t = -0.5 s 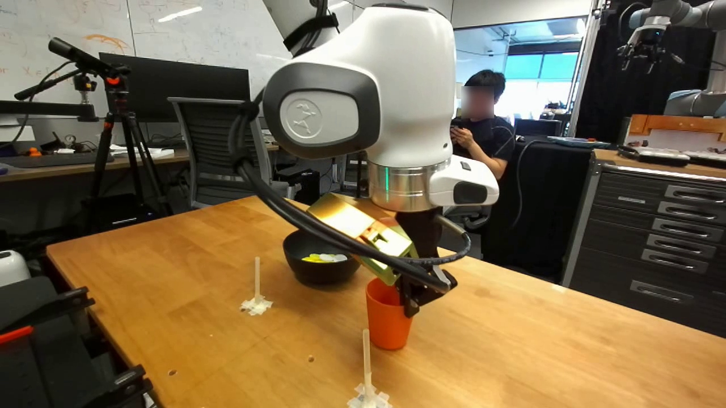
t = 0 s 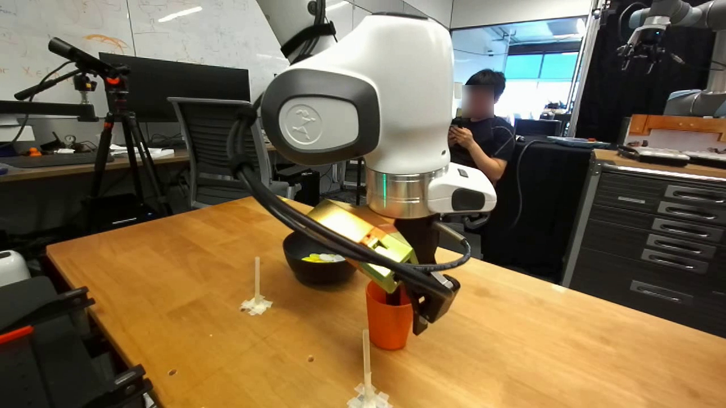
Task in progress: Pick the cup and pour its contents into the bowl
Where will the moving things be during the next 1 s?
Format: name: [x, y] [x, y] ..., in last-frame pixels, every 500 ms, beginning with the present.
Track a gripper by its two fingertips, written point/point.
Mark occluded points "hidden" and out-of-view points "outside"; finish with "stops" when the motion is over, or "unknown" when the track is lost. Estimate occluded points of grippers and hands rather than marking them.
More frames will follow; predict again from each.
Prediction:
gripper: [419, 329]/[395, 309] [423, 277]/[370, 255] [368, 190]/[312, 181]

